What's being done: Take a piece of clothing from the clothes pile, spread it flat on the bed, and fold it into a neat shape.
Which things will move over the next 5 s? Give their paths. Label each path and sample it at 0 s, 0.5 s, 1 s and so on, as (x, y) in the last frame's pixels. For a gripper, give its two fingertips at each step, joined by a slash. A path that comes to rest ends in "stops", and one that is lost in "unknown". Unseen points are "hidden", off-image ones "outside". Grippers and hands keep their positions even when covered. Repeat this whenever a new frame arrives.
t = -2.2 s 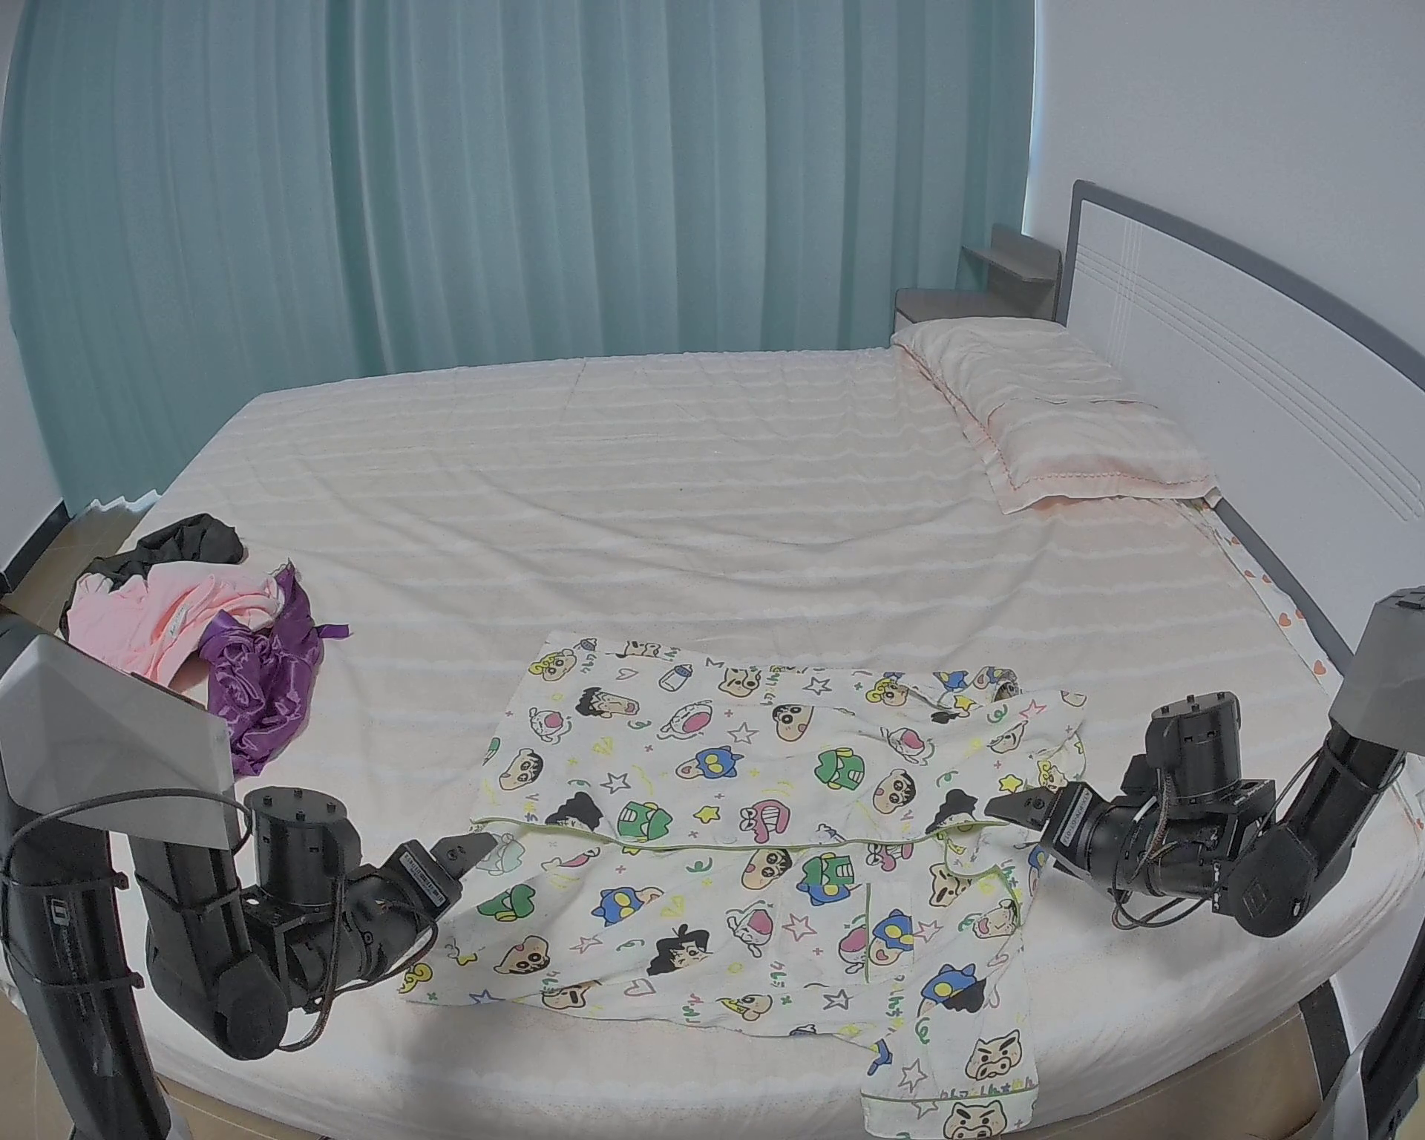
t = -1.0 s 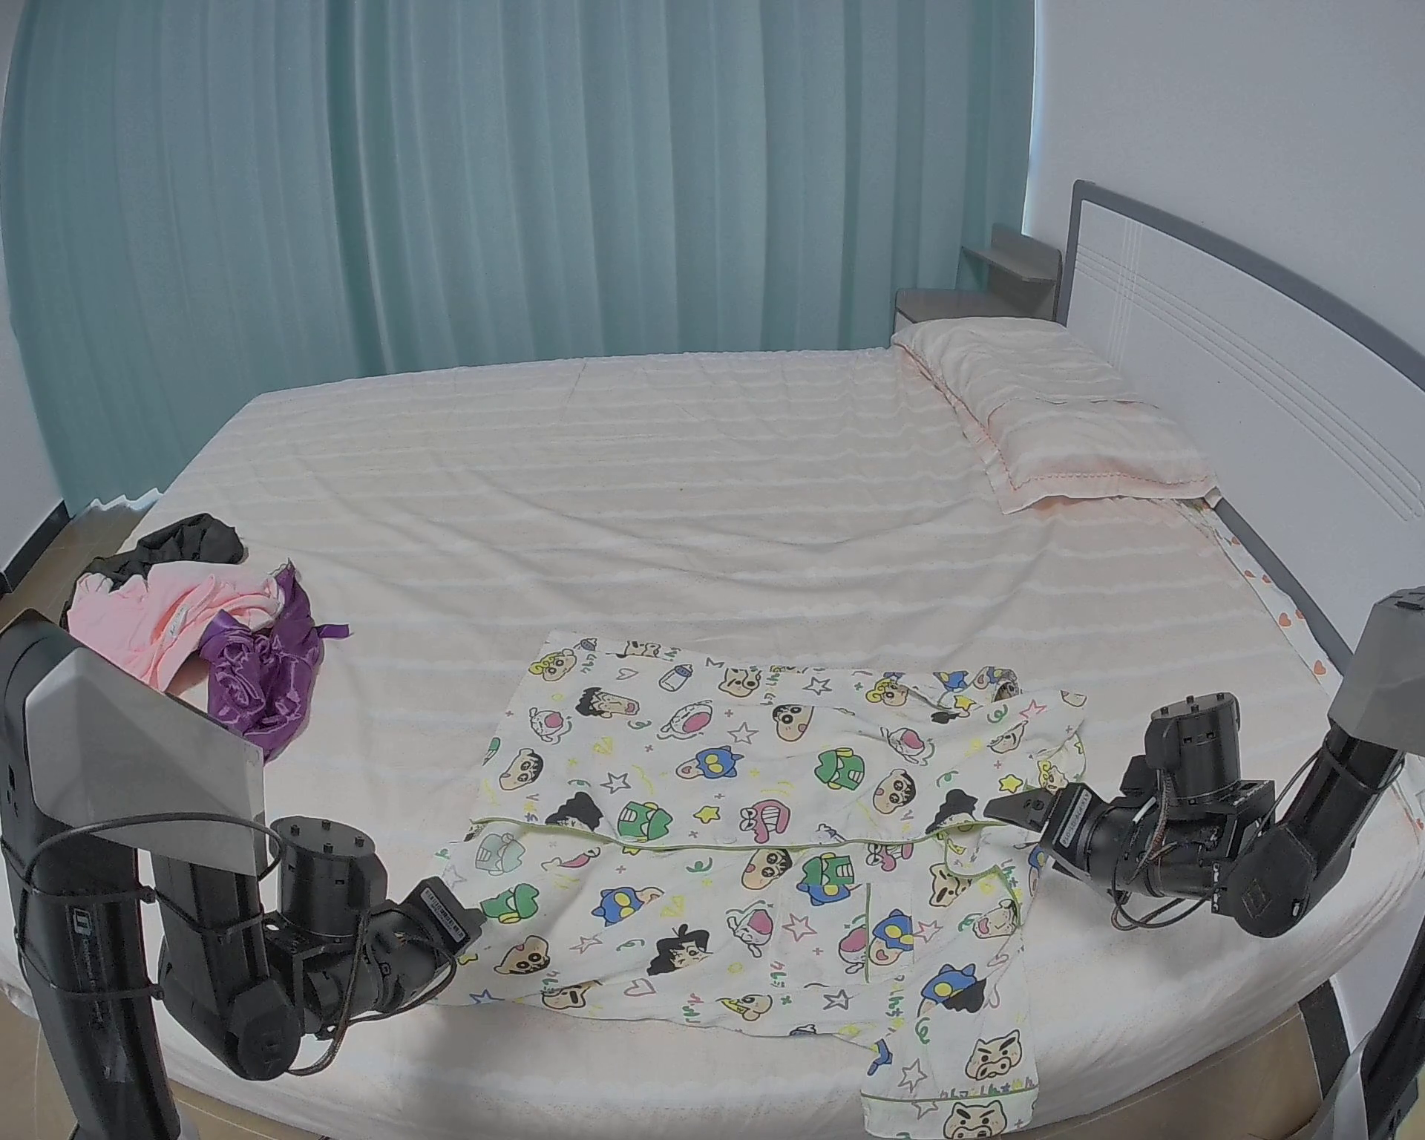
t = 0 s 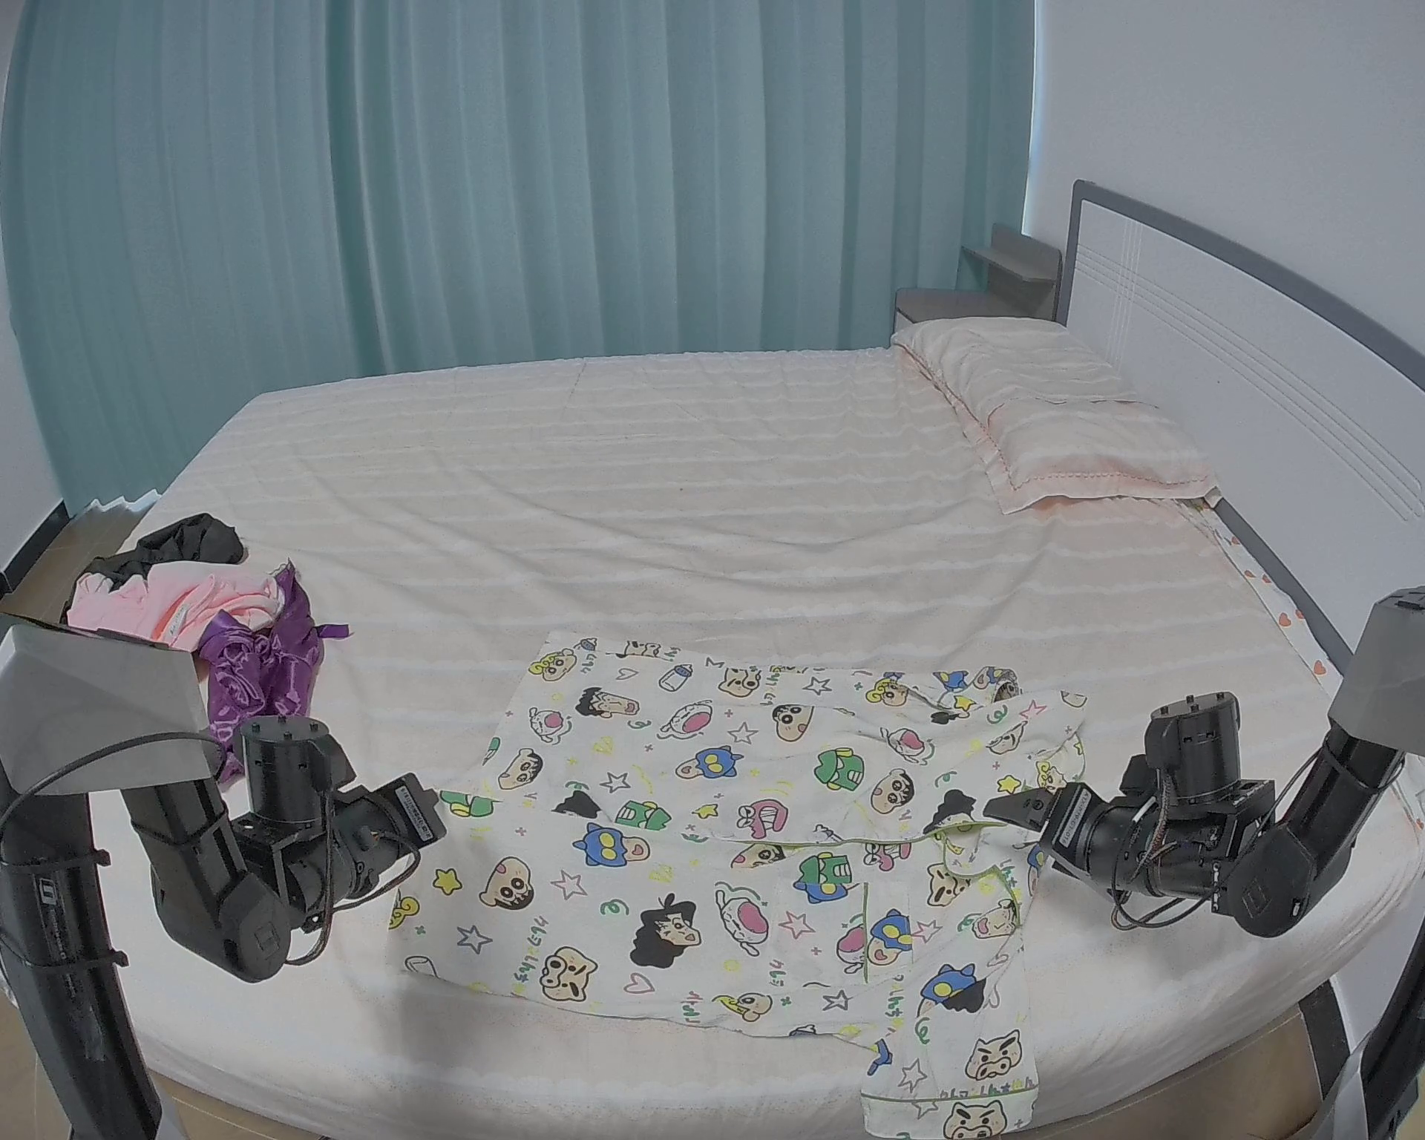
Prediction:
robot's left gripper: (430, 798)/(433, 797) (391, 793)/(465, 753) (333, 836)/(389, 772) (317, 877)/(368, 806) (315, 879)/(367, 808) (314, 881)/(365, 811) (312, 892)/(362, 821) (312, 896)/(359, 822) (319, 892)/(365, 818) stops
robot's right gripper: (990, 808)/(1057, 859) (994, 806)/(1060, 858) (1003, 793)/(1070, 843) (966, 831)/(999, 846) (935, 856)/(940, 858) (896, 815)/(986, 845) (1027, 711)/(1096, 763) (1027, 649)/(1087, 704) (986, 677)/(1047, 725) (995, 669)/(999, 672) (1006, 662)/(1009, 665)

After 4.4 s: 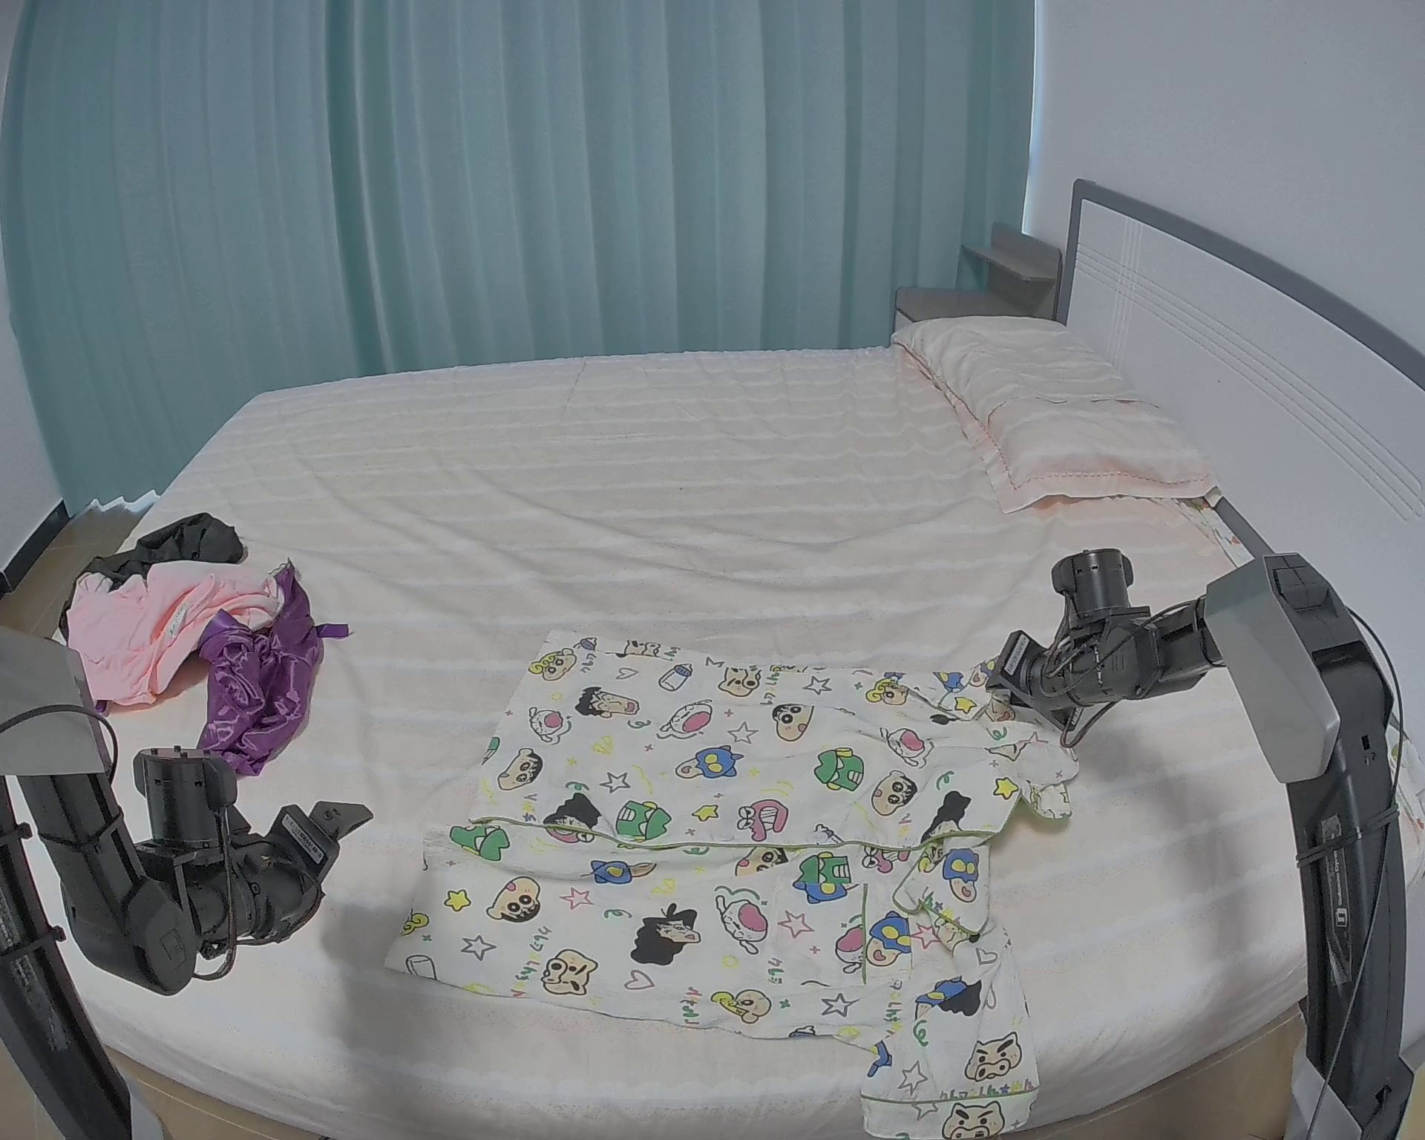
robot's right gripper: (993, 681)/(1002, 688) (1005, 644)/(1008, 646) (994, 703)/(1022, 728) (974, 531)/(1031, 579) (1016, 620)/(1076, 661) (1032, 740)/(1093, 782) (1035, 759)/(1044, 766) (1058, 774)/(1093, 792) (1023, 785)/(1093, 797) (1020, 801)/(1092, 789) (1025, 774)/(1085, 817)

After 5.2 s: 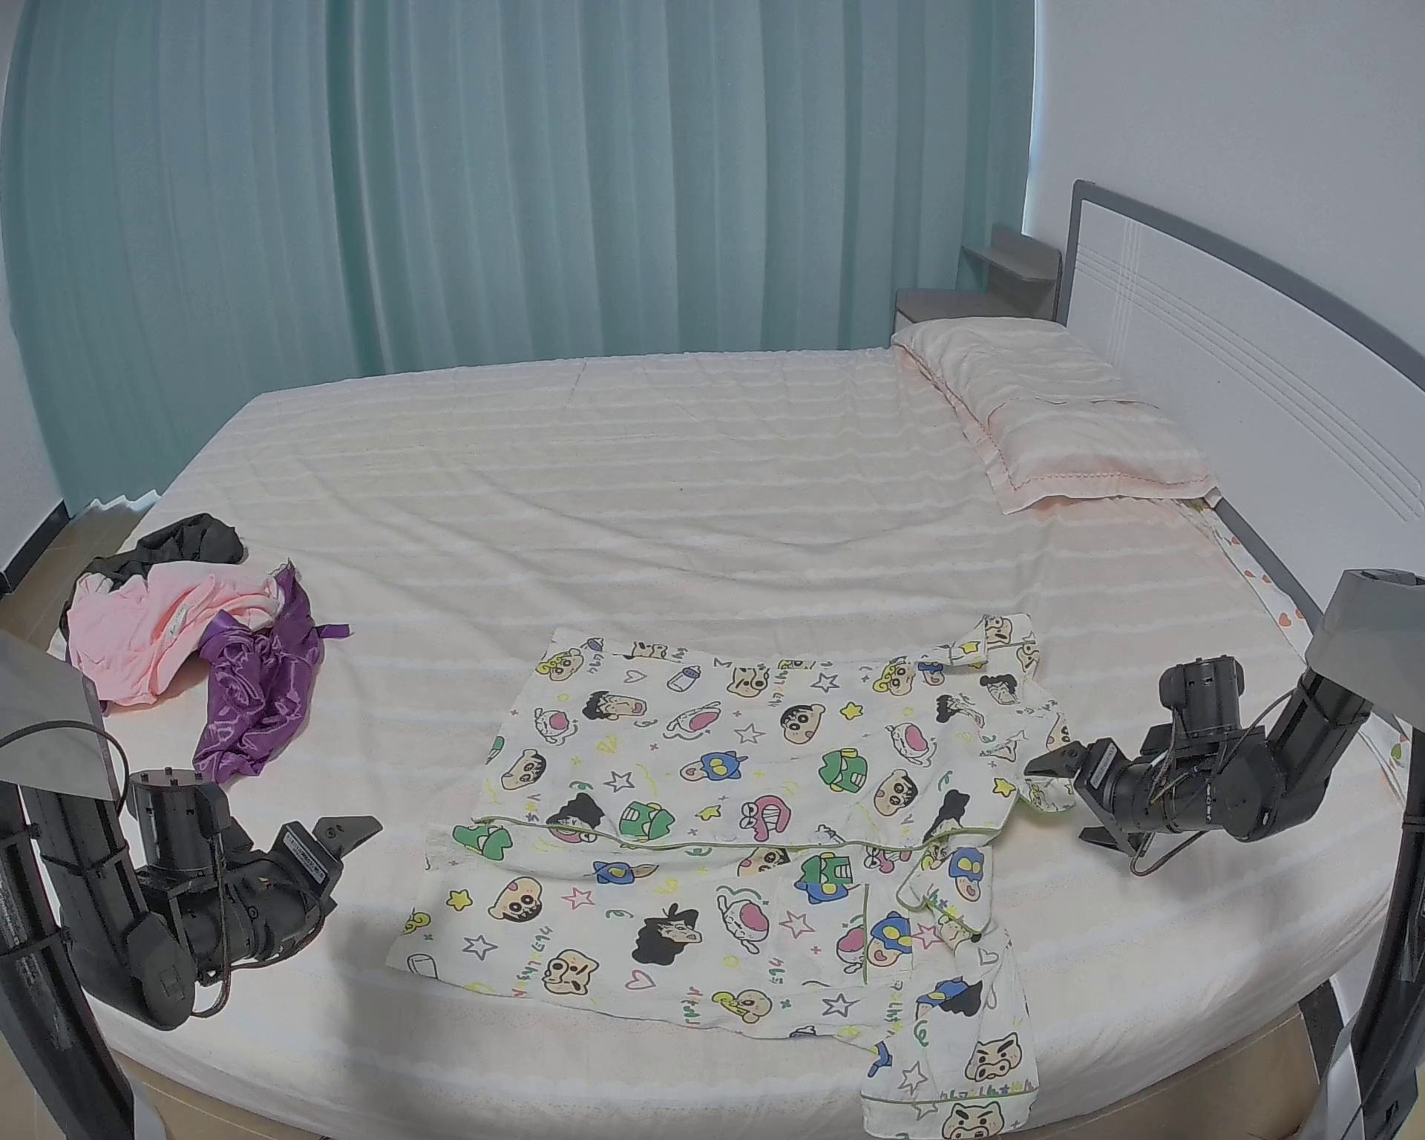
robot's left gripper: (332, 902)/(375, 830) (332, 903)/(376, 830) (331, 901)/(374, 829) (329, 900)/(373, 827) (328, 899)/(372, 826) (328, 898)/(371, 825) (328, 898)/(372, 825) (328, 902)/(372, 829) (328, 911)/(367, 832) (299, 911)/(326, 826) (287, 915)/(312, 831)
robot's right gripper: (1034, 767)/(1084, 834) (1049, 758)/(1073, 795) (1064, 793)/(1066, 796) (1054, 704)/(1057, 707) (994, 626)/(996, 630) (903, 658)/(906, 661) (864, 657)/(930, 711) (916, 667)/(987, 726) (992, 745)/(1061, 790) (966, 752)/(1033, 792) (987, 776)/(996, 781)

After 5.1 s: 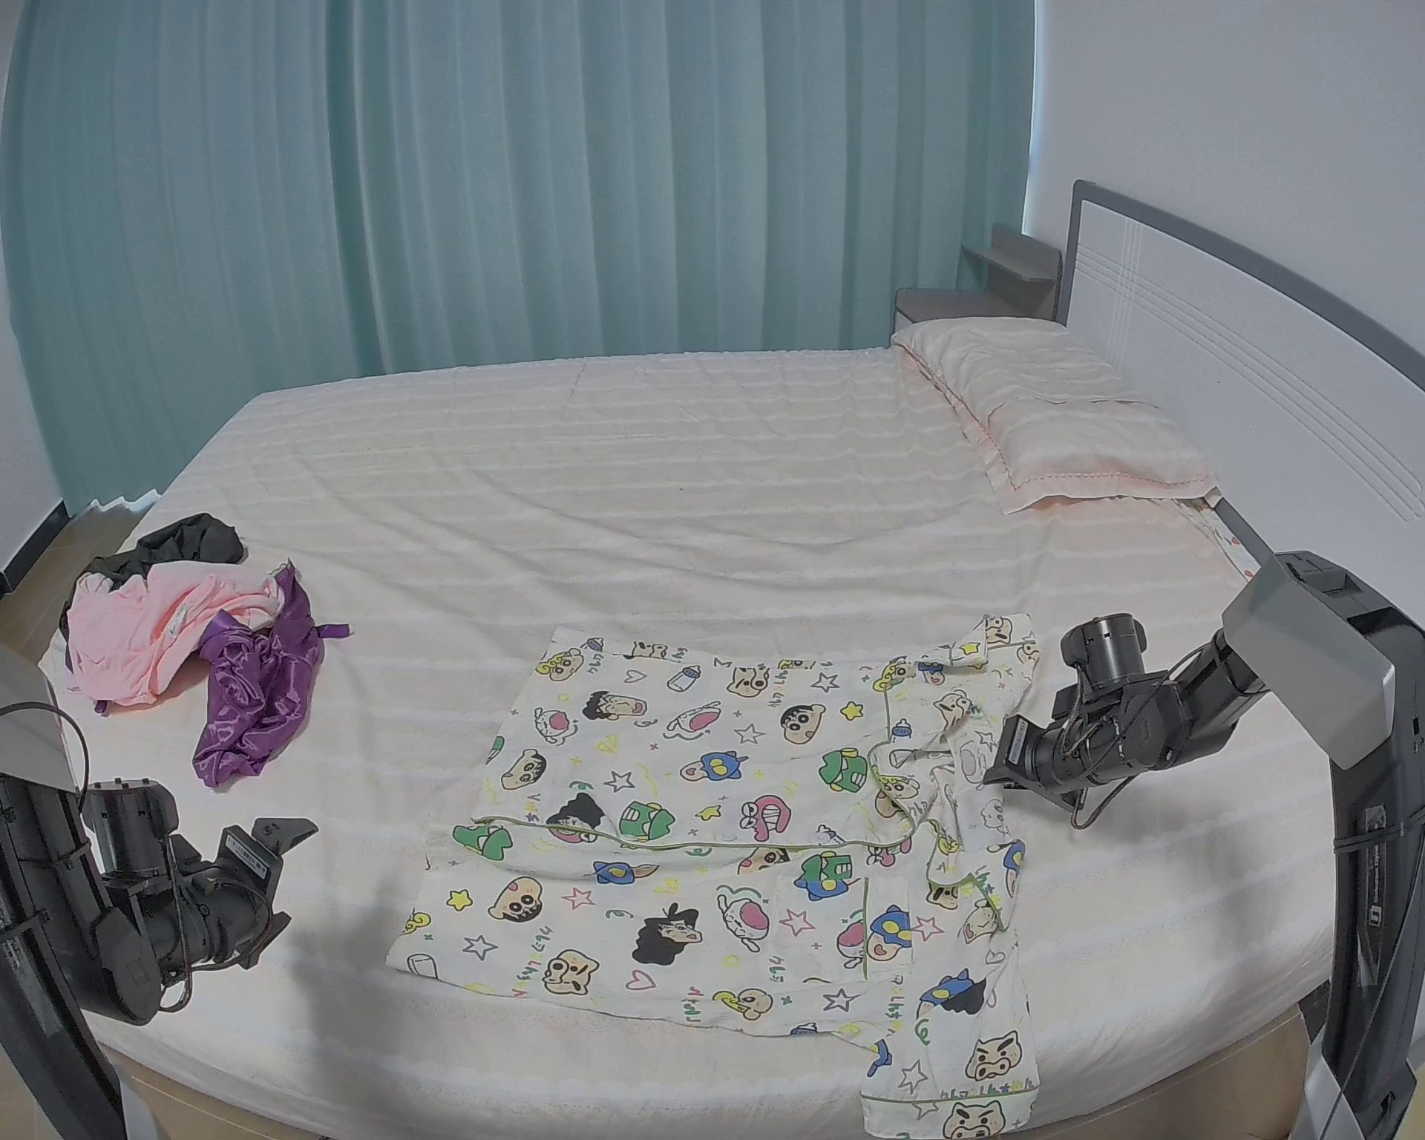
white cartoon-print pajama shirt: (755, 851) (761, 846) (766, 842) (766, 842) (766, 842) (766, 842) (767, 841) (781, 838) (824, 828) stops
robot's left gripper: (287, 917)/(313, 833) (285, 919)/(314, 837) (285, 921)/(317, 841) (285, 924)/(317, 844) (285, 928)/(317, 849) (286, 929)/(317, 849) (286, 928)/(317, 848) (284, 927)/(316, 847) (277, 921)/(309, 841) (293, 913)/(332, 838) (371, 936)/(423, 867)
robot's right gripper: (990, 777)/(993, 779) (1018, 738)/(1021, 740) (1021, 719)/(1089, 749) (1045, 712)/(1106, 766) (1030, 728)/(1081, 775) (1010, 744)/(1053, 784) (1043, 767)/(1045, 769) (1094, 756)/(1096, 758) (1154, 774)/(1156, 776) (1148, 758)/(1189, 802) (1136, 796)/(1184, 839)

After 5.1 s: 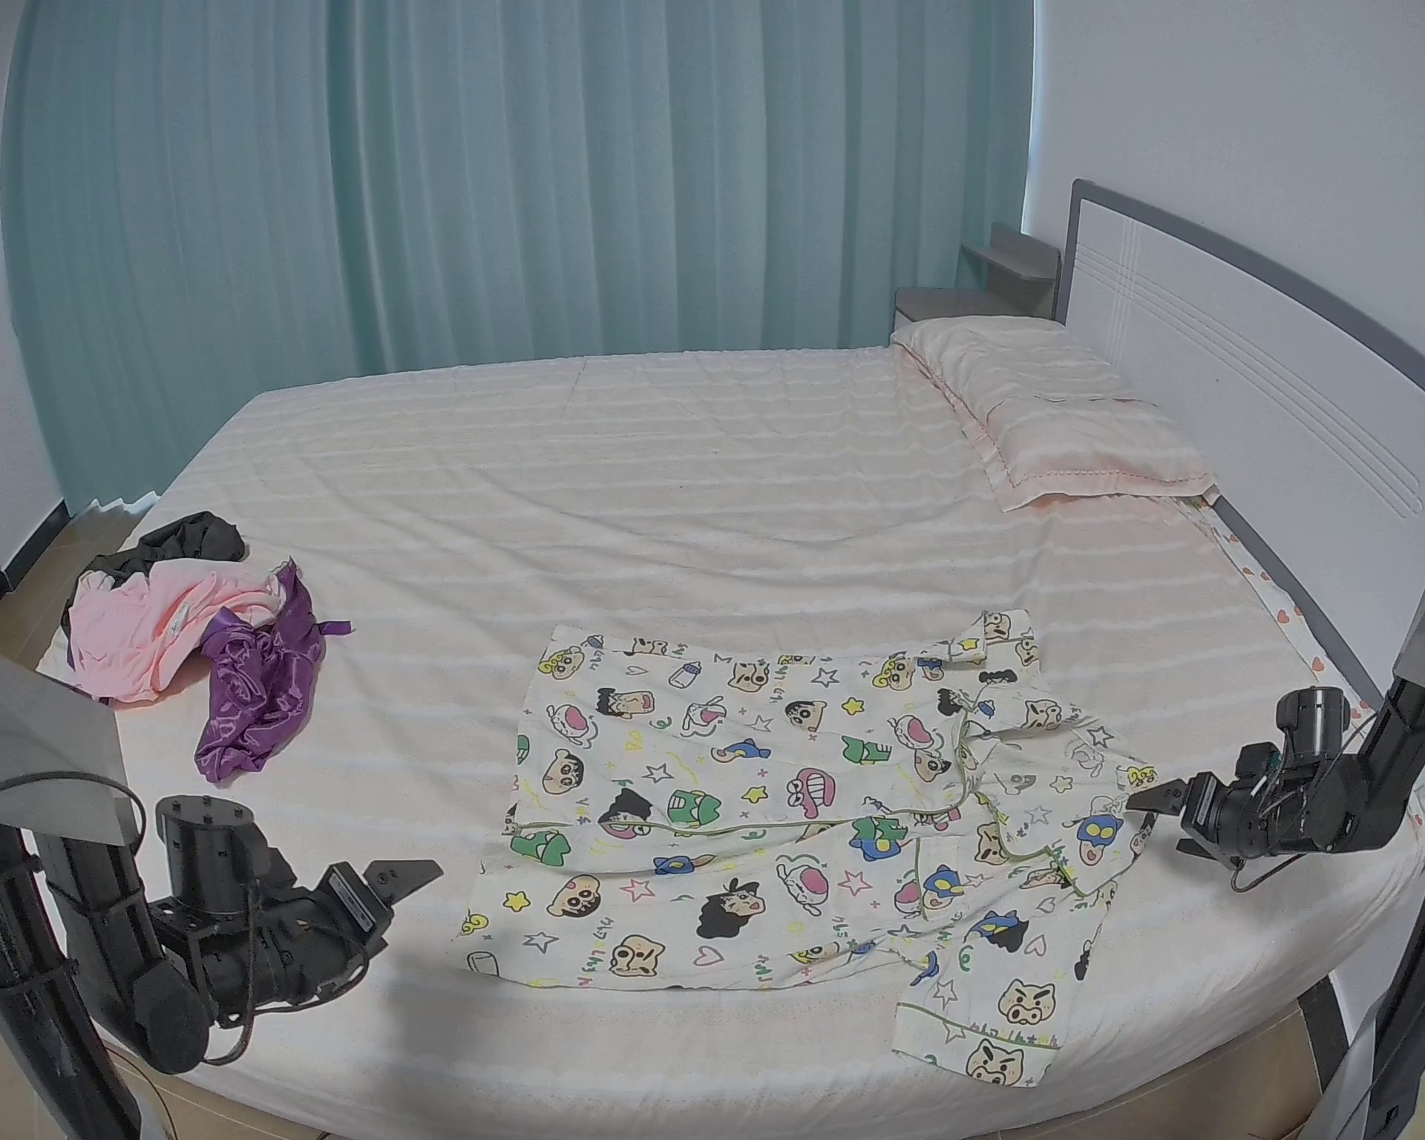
white cartoon-print pajama shirt: (824, 824) (822, 797) (821, 786) (820, 786) (818, 784) (817, 784) (818, 788) (821, 797) (825, 815) stops
robot's left gripper: (391, 948)/(448, 881) (449, 960)/(519, 898) (469, 928)/(536, 871) (494, 885)/(497, 882) (487, 881)/(491, 878) (482, 890)/(486, 887) (474, 905)/(478, 902) (479, 945)/(483, 943) (491, 1017)/(496, 1016) (436, 1030)/(536, 1018) (390, 935)/(489, 901)
robot's right gripper: (1128, 808)/(1178, 847) (1093, 833)/(1153, 872) (1084, 862)/(1144, 898) (1005, 956)/(1082, 969) (971, 980)/(1051, 984) (1029, 1002)/(1033, 1002) (1045, 1014)/(1049, 1013) (1097, 1030)/(1101, 1030) (1127, 1034)/(1131, 1033) (1137, 1048)/(1141, 1047) (1139, 1052)/(1151, 1048)

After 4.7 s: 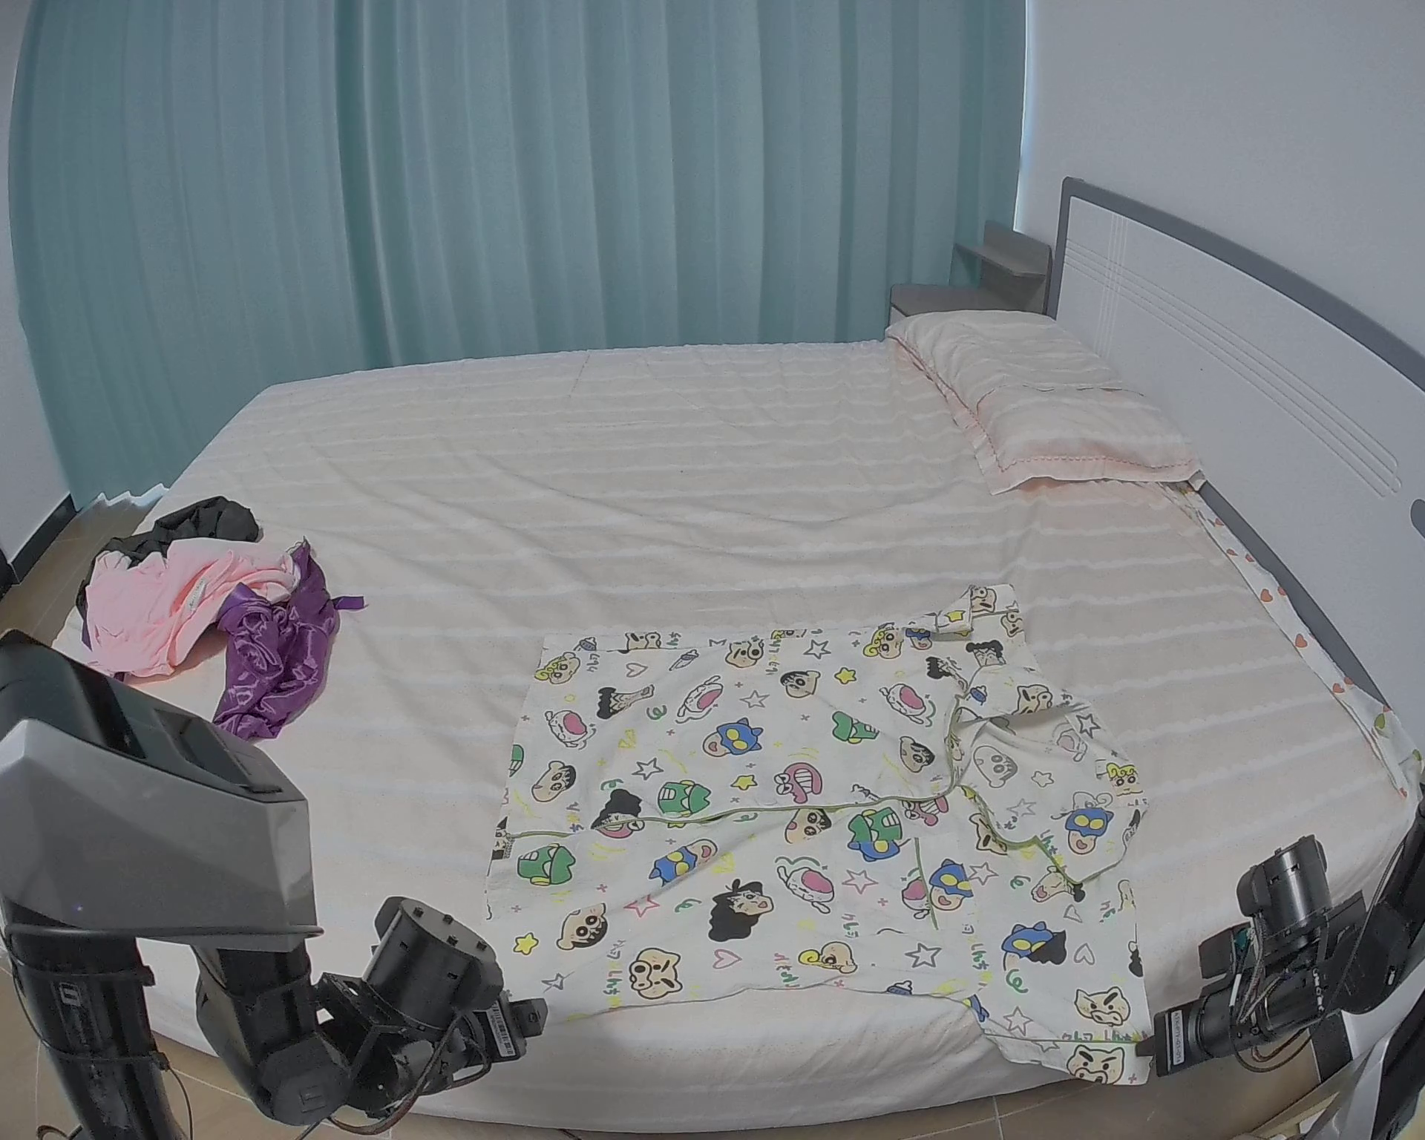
robot's left gripper: (424, 1018)/(532, 1002) (400, 861)/(489, 810) (477, 833)/(558, 779) (509, 831)/(591, 787) (534, 810)/(538, 808) (505, 782)/(512, 778) (490, 857)/(570, 802) (514, 908)/(602, 855) (486, 911)/(570, 850) (485, 848)/(557, 771) (547, 885)/(626, 816)
robot's right gripper: (1142, 1049)/(1146, 1047) (1107, 1058)/(1177, 1036) (1105, 1032)/(1188, 1011) (1100, 1030)/(1182, 1009) (1098, 1032)/(1180, 1011) (1098, 1033)/(1180, 1011) (1093, 1039)/(1173, 1017) (1076, 1047)/(1158, 1027) stops

